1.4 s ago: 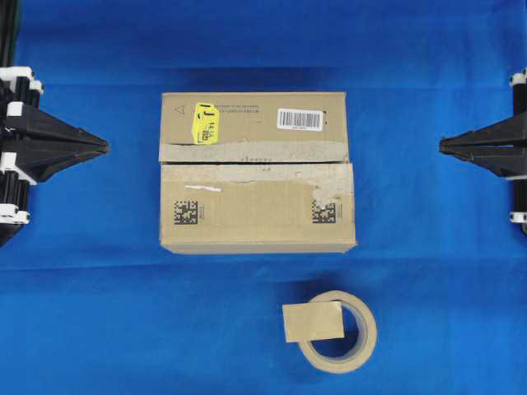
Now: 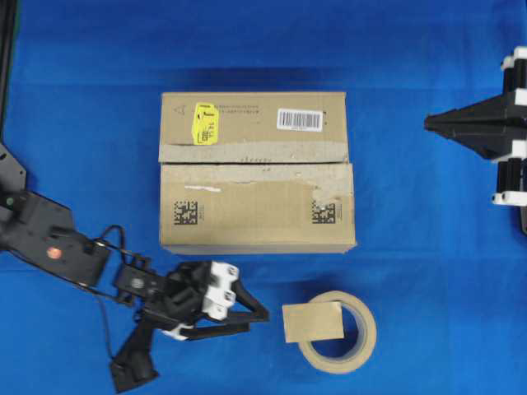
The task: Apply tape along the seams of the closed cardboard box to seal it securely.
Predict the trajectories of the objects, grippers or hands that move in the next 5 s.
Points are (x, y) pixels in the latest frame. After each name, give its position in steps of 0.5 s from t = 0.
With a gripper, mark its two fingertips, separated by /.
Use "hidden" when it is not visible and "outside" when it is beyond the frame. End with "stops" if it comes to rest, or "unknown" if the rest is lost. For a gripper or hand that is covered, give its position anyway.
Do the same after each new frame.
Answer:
beige tape strip: (313, 321) (311, 319) (308, 318) (305, 308) (301, 265) (296, 222) (288, 192) (273, 177) (261, 165) (259, 166) (257, 166)
robot's left gripper: (269, 321)/(247, 333) (307, 326)/(284, 331) (298, 336)/(290, 338) (290, 330)/(287, 331) (279, 303)/(276, 303) (278, 225)/(276, 226) (285, 184)/(284, 184) (266, 175)/(264, 175) (239, 180)/(236, 181) stops
robot's right gripper: (440, 132)/(440, 114) (437, 141)/(436, 123) (434, 143)/(433, 125) (430, 145)/(429, 127) (430, 145)/(429, 127) (433, 141)/(433, 123) (435, 137)/(435, 118) (435, 136)/(435, 117) (428, 137)/(428, 119) (408, 139)/(409, 121) (335, 160)/(337, 103)

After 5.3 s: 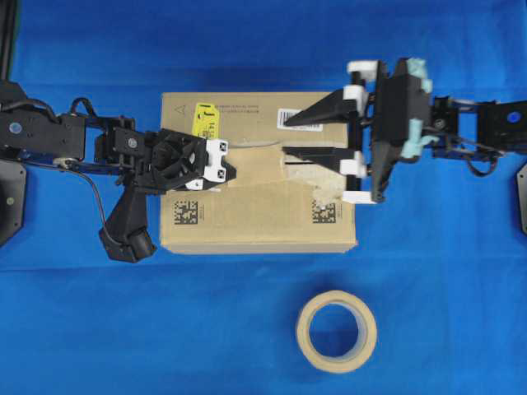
robot's left gripper: (236, 177)/(233, 178) (236, 176)/(233, 176) (235, 174)/(232, 174) (235, 171)/(232, 171) (235, 171)/(232, 171) (254, 164)/(223, 173) (252, 167)/(218, 175) (248, 169)/(214, 177) (241, 155)/(215, 175) (223, 150)/(222, 155) (253, 158)/(253, 161)
robot's right gripper: (296, 159)/(299, 111) (278, 173)/(280, 129) (275, 181)/(276, 138) (277, 184)/(277, 145) (278, 185)/(278, 146) (277, 184)/(278, 146) (279, 184)/(280, 146) (280, 185)/(280, 146) (290, 181)/(290, 141) (286, 148)/(286, 132) (253, 147)/(254, 131)

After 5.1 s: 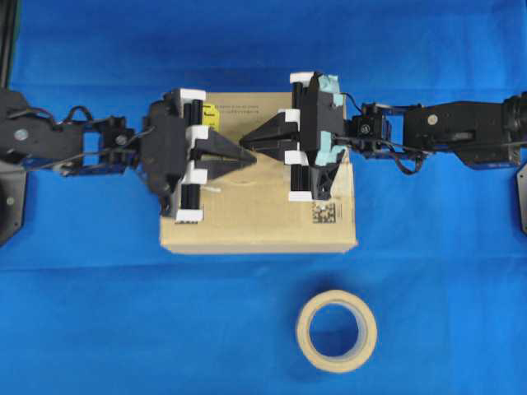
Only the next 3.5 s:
robot's left gripper: (256, 157)/(256, 160) (251, 150)/(251, 153) (218, 155)/(219, 158) (245, 141)/(245, 145) (267, 176)/(267, 179) (243, 174)/(244, 177) (221, 174)/(221, 177) (227, 177)/(227, 180)
robot's right gripper: (251, 148)/(252, 133) (264, 159)/(265, 145) (293, 167)/(294, 154) (291, 155)/(292, 139) (254, 160)/(255, 145) (269, 182)/(271, 168) (296, 196)/(298, 183) (304, 195)/(306, 181)

